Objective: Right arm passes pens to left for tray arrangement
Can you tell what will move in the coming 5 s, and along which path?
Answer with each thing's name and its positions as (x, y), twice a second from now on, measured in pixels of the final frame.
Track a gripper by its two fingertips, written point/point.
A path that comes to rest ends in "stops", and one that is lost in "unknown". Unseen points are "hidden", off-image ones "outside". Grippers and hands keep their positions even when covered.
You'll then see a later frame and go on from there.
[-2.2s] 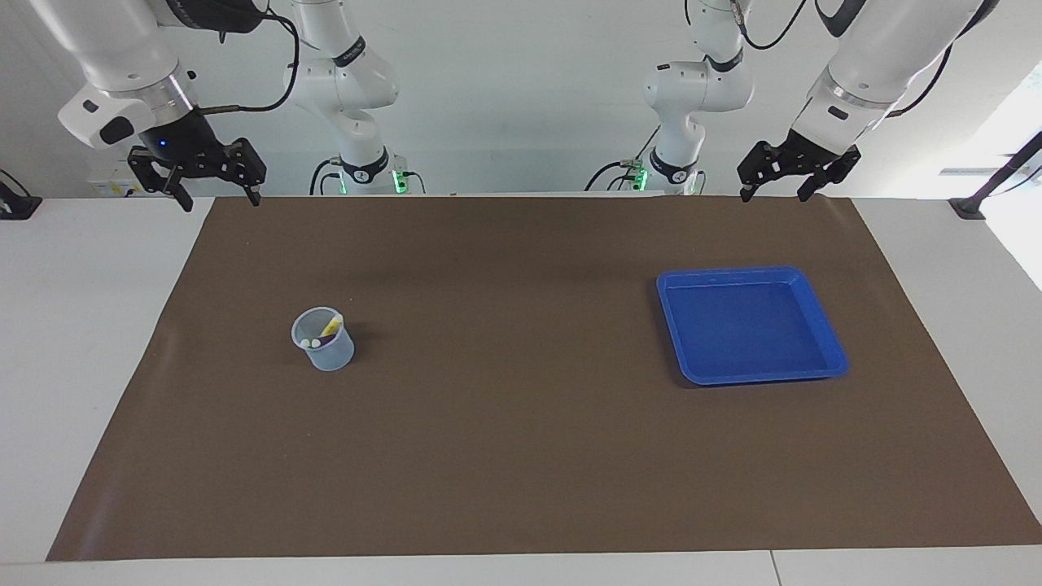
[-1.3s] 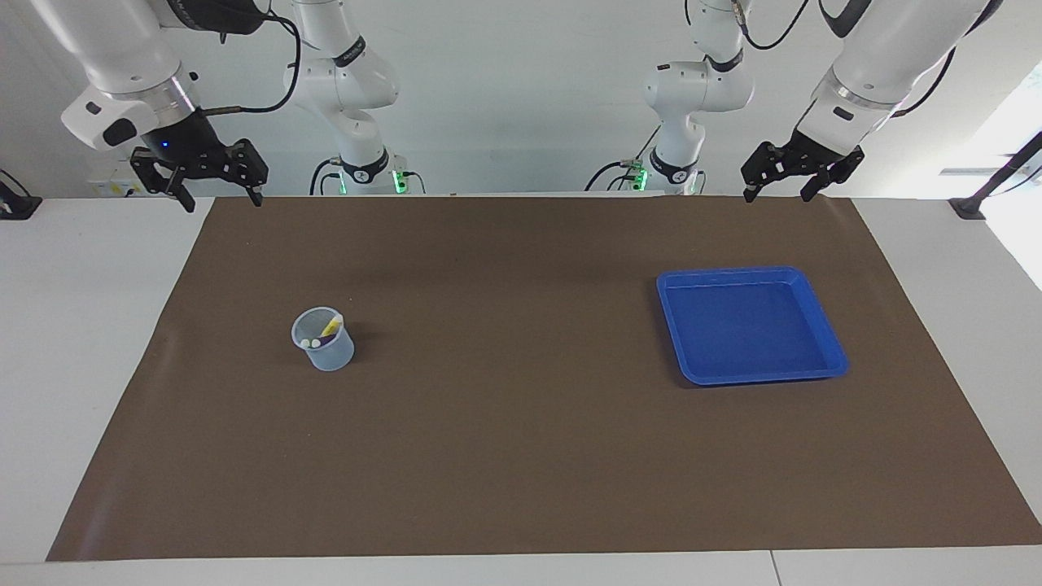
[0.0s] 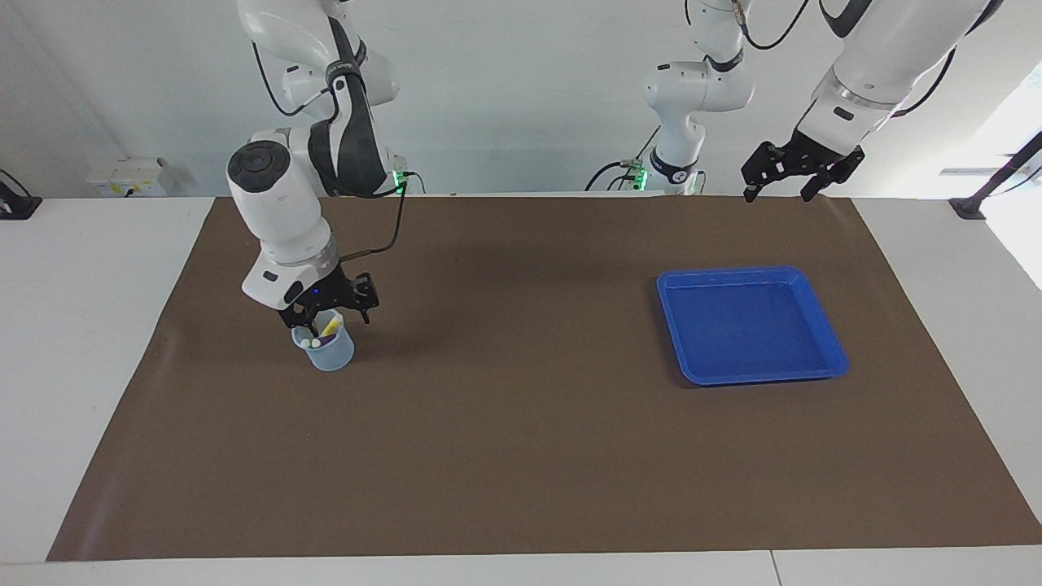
yellow pen: (327, 334) (327, 334) (327, 334) (327, 333) (329, 331) (314, 305) (348, 252) (439, 231) (529, 226) (576, 218) (573, 218)
robot's left gripper: (751, 197)/(803, 196) (751, 197)/(803, 196) (754, 198)/(806, 196) (756, 198)/(809, 196) (756, 198)/(809, 196) (757, 197)/(809, 195) (744, 203)/(787, 191) (703, 220)/(707, 188) (664, 234)/(639, 189) (608, 234)/(591, 191) (587, 237)/(575, 195)
robot's right gripper: (318, 333)/(366, 320) (327, 328)/(360, 317) (327, 328)/(352, 319) (329, 326)/(351, 318) (333, 325)/(344, 320) (313, 309)/(323, 305) (315, 225)/(327, 221) (415, 221)/(424, 219) (509, 210)/(515, 210) (550, 199)/(557, 199) (546, 202)/(553, 202)

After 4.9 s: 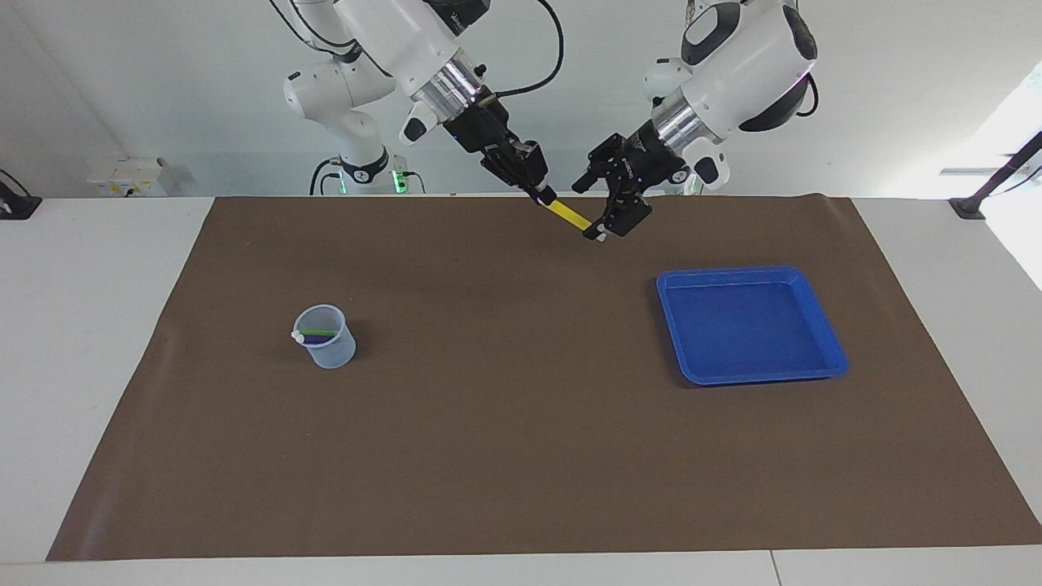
yellow pen: (573, 218) (574, 219) (574, 219) (575, 219) (576, 215) (579, 217) (606, 232) (657, 256) (697, 277) (712, 307) (715, 319)
robot's left gripper: (588, 235)/(577, 193) (581, 239)/(570, 200) (571, 233)/(562, 202) (567, 226)/(564, 216) (567, 225)/(565, 217) (568, 226)/(566, 218) (593, 239)/(590, 231) (652, 264)/(653, 258) (690, 282)/(696, 280) (708, 310)/(715, 310) (706, 322)/(713, 322)
robot's right gripper: (546, 201)/(553, 201) (546, 202)/(552, 202) (546, 203)/(552, 203) (545, 204)/(551, 204) (545, 204)/(551, 204) (543, 204)/(551, 204) (517, 204)/(546, 203) (429, 229)/(474, 211) (335, 284)/(378, 247) (293, 358)/(323, 312) (302, 368)/(326, 326)

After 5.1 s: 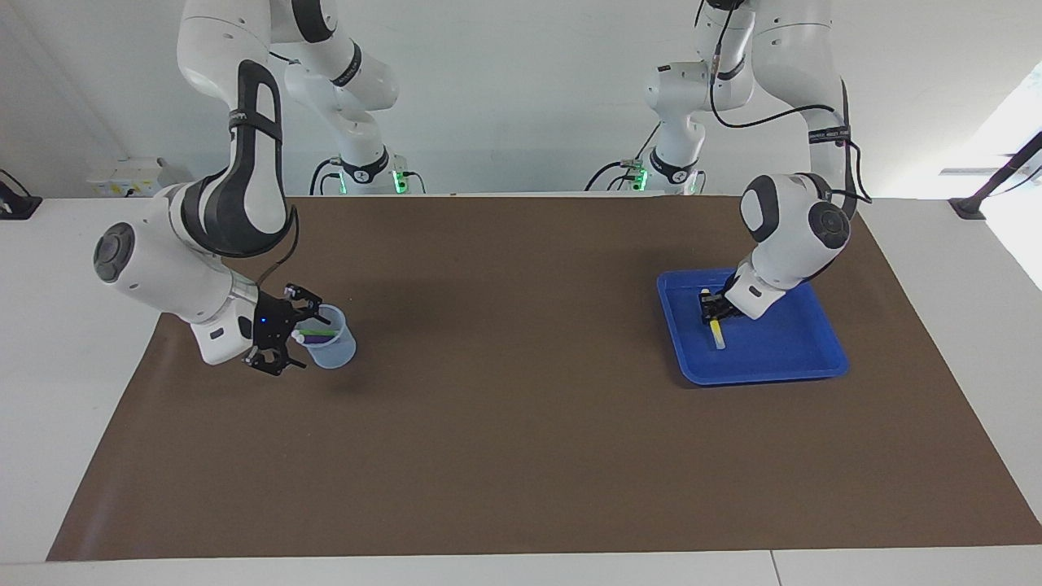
purple pen: (319, 340) (319, 340) (319, 340) (319, 340) (317, 339) (316, 326) (310, 272) (377, 239) (480, 225) (576, 225) (600, 228)
robot's left gripper: (706, 322)/(713, 322) (706, 323)/(713, 323) (699, 322)/(724, 322) (697, 322)/(727, 322) (697, 317)/(733, 317) (708, 293)/(747, 287) (700, 249)/(736, 236) (663, 213)/(673, 183) (609, 212)/(595, 170) (601, 220)/(577, 174) (581, 221)/(569, 180)
robot's right gripper: (304, 365)/(327, 325) (300, 357)/(319, 325) (304, 352)/(318, 329) (304, 352)/(317, 330) (306, 348)/(314, 335) (307, 341)/(313, 332) (289, 266)/(296, 257) (356, 223)/(365, 216) (456, 216)/(465, 213) (556, 209)/(564, 208) (571, 209)/(578, 208)

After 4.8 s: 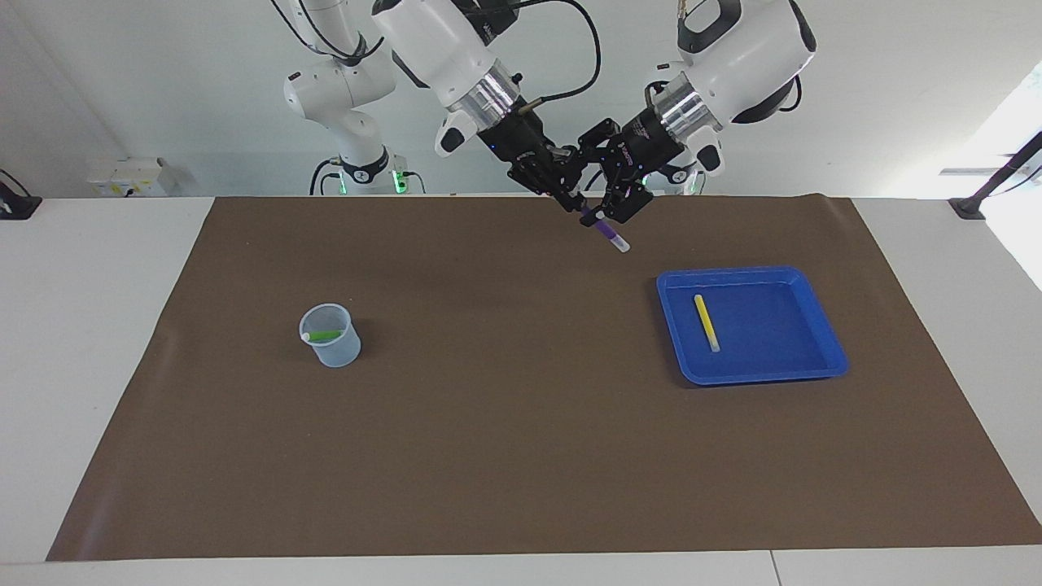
purple pen: (604, 228) (598, 228) (595, 228) (594, 229) (594, 231) (594, 230) (606, 235) (648, 249) (714, 265) (741, 290) (737, 310)
robot's left gripper: (584, 222)/(566, 179) (584, 222)/(573, 183) (604, 245)/(588, 209) (597, 244)/(586, 219) (588, 236)/(585, 227) (589, 236)/(586, 228) (601, 241)/(597, 234) (644, 256)/(642, 250) (713, 269)/(716, 265) (739, 296)/(746, 295) (733, 311)/(740, 310)
robot's right gripper: (575, 208)/(583, 207) (569, 210)/(577, 209) (569, 208)/(576, 207) (567, 209)/(575, 208) (565, 212)/(572, 211) (563, 212)/(574, 211) (526, 209)/(569, 200) (402, 238)/(449, 212) (310, 291)/(355, 258) (285, 341)/(319, 318) (293, 350)/(322, 330)

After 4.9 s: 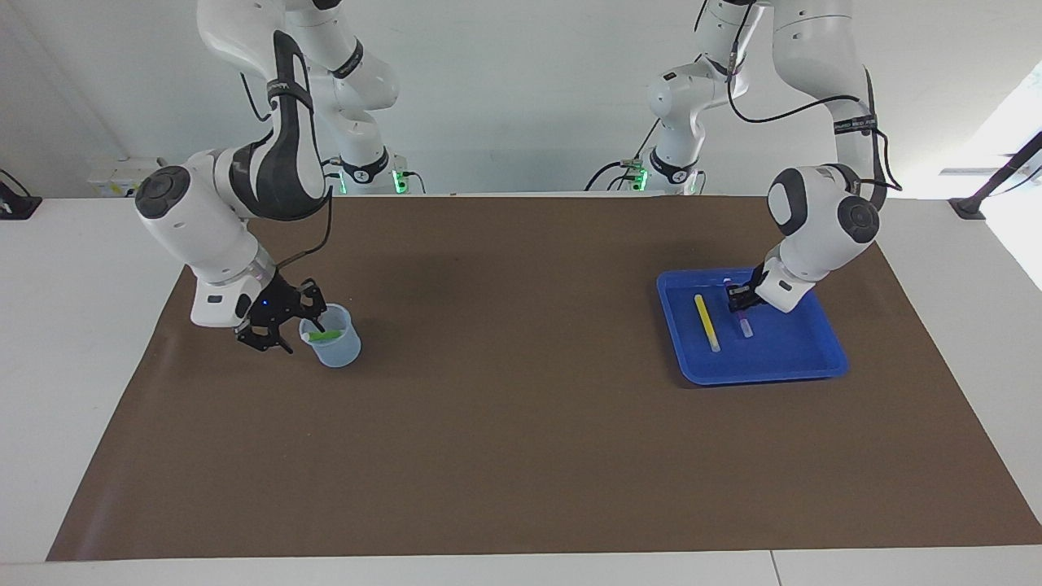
green pen: (324, 335) (324, 335) (324, 335) (324, 335) (324, 335) (325, 335) (324, 335) (317, 325) (303, 291) (348, 242) (484, 222)
robot's left gripper: (733, 310)/(741, 309) (730, 312)/(740, 311) (721, 312)/(754, 309) (723, 308)/(762, 304) (728, 288)/(765, 279) (697, 251)/(726, 231) (668, 220)/(689, 197) (660, 209)/(671, 183) (668, 211)/(672, 183) (678, 218)/(669, 185) (681, 220)/(662, 183)
robot's right gripper: (292, 350)/(321, 331) (301, 346)/(326, 330) (299, 345)/(322, 329) (300, 344)/(320, 330) (299, 346)/(319, 332) (303, 346)/(322, 333) (308, 342)/(317, 336) (309, 334)/(317, 328) (278, 294)/(287, 288) (317, 229)/(328, 223) (468, 210)/(478, 208)

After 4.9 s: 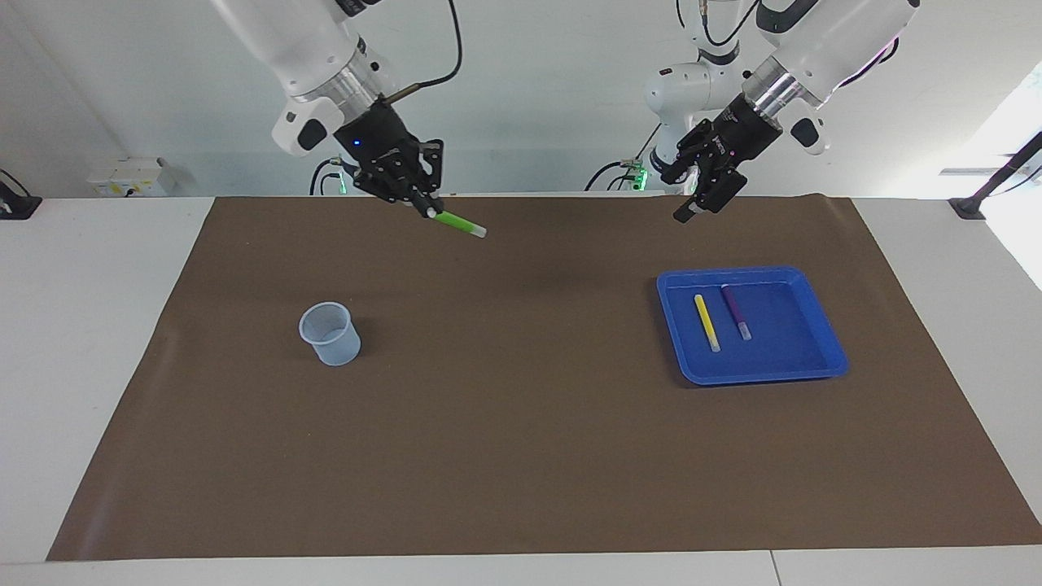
green pen: (458, 221) (551, 224) (582, 219) (583, 217) (583, 217) (583, 217) (582, 215) (590, 220) (644, 239) (721, 264) (760, 292)
robot's left gripper: (679, 218)/(665, 183) (675, 219)/(644, 177) (603, 204)/(581, 165) (612, 232)/(586, 196) (595, 237)/(572, 201) (590, 236)/(573, 209) (581, 229)/(577, 222) (590, 233)/(585, 226) (642, 257)/(639, 250) (722, 277)/(724, 272) (759, 303)/(765, 301)
robot's right gripper: (431, 213)/(442, 210) (524, 211)/(532, 210) (556, 203)/(563, 202) (552, 204)/(559, 203) (552, 205)/(559, 203) (551, 205)/(558, 204) (550, 206)/(557, 205) (542, 206)/(563, 203) (449, 216)/(498, 206) (302, 218)/(357, 214) (247, 240)/(302, 243)

